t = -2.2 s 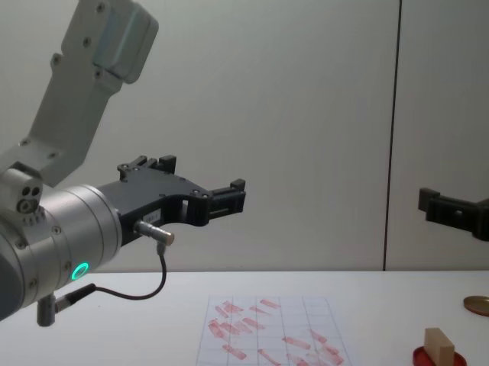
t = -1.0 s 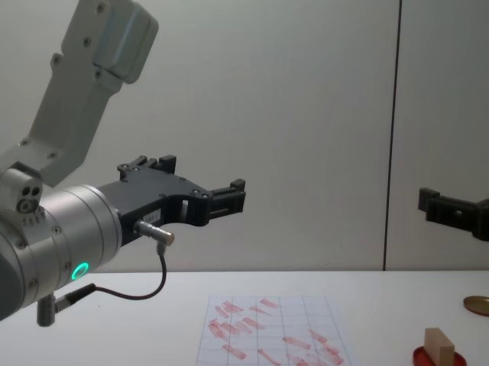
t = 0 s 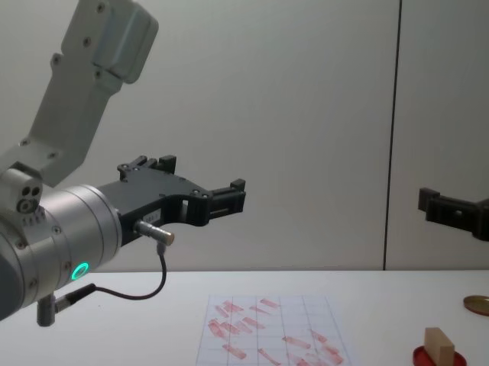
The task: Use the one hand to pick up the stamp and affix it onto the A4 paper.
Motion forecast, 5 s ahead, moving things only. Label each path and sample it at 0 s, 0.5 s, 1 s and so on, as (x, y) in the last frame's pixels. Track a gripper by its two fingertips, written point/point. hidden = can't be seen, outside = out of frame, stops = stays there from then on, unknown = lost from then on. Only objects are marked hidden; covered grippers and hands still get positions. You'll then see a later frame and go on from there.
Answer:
right gripper: (424, 197)/(487, 189) (425, 203)/(487, 194) (430, 220)/(487, 211) (440, 249)/(487, 242) (440, 273)/(487, 267) (431, 295)/(487, 289) (422, 317)/(485, 312) (416, 333)/(481, 329) (413, 342)/(471, 337) (422, 346)/(453, 343) (430, 350)/(451, 347)

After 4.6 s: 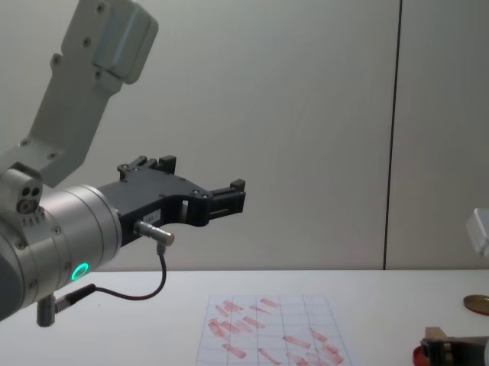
tan rectangular stamp: (439, 347) (442, 348) (434, 322) (427, 297) (406, 284) (366, 290) (345, 328) (331, 358) (322, 364) stops
right gripper: (425, 347)/(449, 345) (431, 351)/(452, 348) (424, 325)/(444, 322) (417, 299)/(436, 296) (398, 286)/(416, 283) (359, 292)/(376, 289) (336, 331)/(354, 326) (321, 359)/(340, 357) (312, 364)/(331, 364) stops

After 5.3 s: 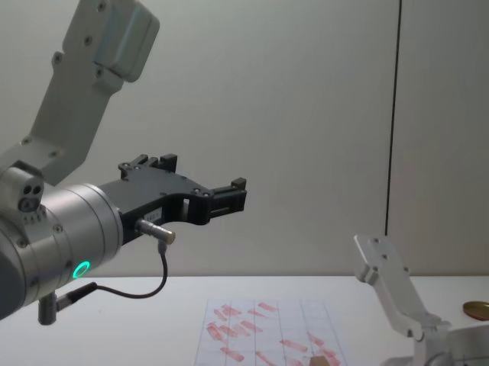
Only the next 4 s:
tan rectangular stamp: (321, 364) (326, 334) (344, 255) (402, 257) (441, 291) (449, 321) (449, 342) stops
right gripper: (311, 364)/(330, 364) (316, 342)/(335, 338) (333, 262)/(353, 260) (391, 260)/(412, 259) (428, 291)/(452, 289) (435, 321)/(460, 319) (422, 333)/(466, 328) (404, 315)/(474, 310) (399, 278)/(474, 274)

